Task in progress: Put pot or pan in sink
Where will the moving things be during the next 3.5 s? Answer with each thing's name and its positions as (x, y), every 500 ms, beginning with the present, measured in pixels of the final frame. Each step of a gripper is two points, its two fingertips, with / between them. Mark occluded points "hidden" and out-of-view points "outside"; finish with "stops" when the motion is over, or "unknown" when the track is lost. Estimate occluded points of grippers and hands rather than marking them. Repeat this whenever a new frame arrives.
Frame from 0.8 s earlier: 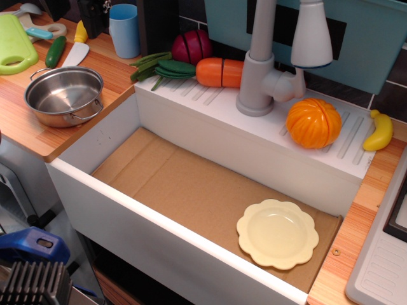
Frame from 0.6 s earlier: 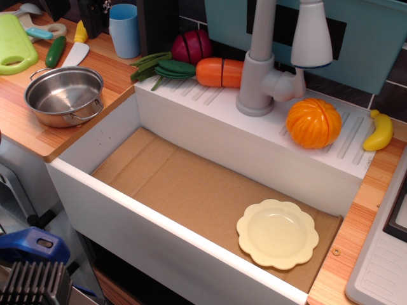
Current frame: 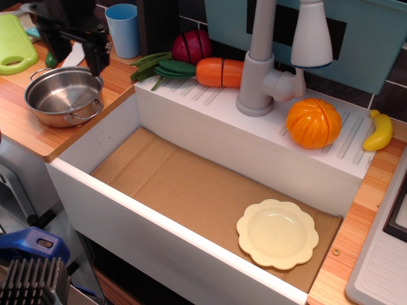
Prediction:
silver metal pot: (65, 97) (65, 97) (65, 97) (65, 97) (63, 96) (81, 112) (109, 131) (181, 171)
black robot gripper: (60, 61)/(96, 76) (59, 72)/(95, 83) (68, 84)/(104, 94) (78, 95)/(110, 103) (87, 103)/(104, 109) (109, 113)/(119, 118) (138, 128)/(149, 134) (146, 135)/(165, 140)

